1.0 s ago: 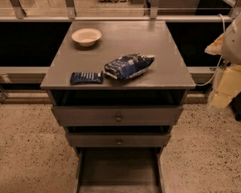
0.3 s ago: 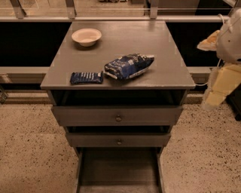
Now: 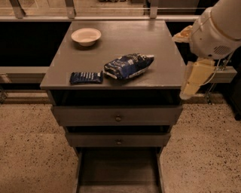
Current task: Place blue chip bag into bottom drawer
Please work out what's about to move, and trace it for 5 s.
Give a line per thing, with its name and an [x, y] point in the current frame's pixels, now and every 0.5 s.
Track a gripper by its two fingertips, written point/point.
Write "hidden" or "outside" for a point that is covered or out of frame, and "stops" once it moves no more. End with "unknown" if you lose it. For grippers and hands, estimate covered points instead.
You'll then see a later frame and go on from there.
blue chip bag: [128, 67] [128, 67] [128, 67] [129, 68] [129, 70] [142, 72] [172, 74] [180, 108] [174, 132] [165, 135] [141, 144]
robot gripper: [184, 97]/[173, 39] [152, 85]/[139, 35] [133, 83]/[122, 45] [124, 84]/[115, 60] [119, 83]/[115, 71] [131, 75]/[129, 66] [157, 66]/[156, 59] [165, 99]/[164, 92] [159, 123]/[159, 117] [153, 127]/[153, 120] [134, 136]/[135, 129]

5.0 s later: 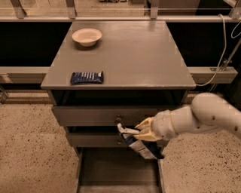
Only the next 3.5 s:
blue chip bag: [141, 144] [129, 157] [116, 170] [107, 181] [107, 184] [109, 184] [113, 179] [116, 176]
robot gripper: [134, 136]/[135, 129] [123, 149]/[124, 142] [111, 162]/[113, 155] [103, 173]/[105, 167] [104, 177]/[106, 171] [106, 176]/[109, 172] [111, 170]/[112, 167] [113, 167]/[114, 164]

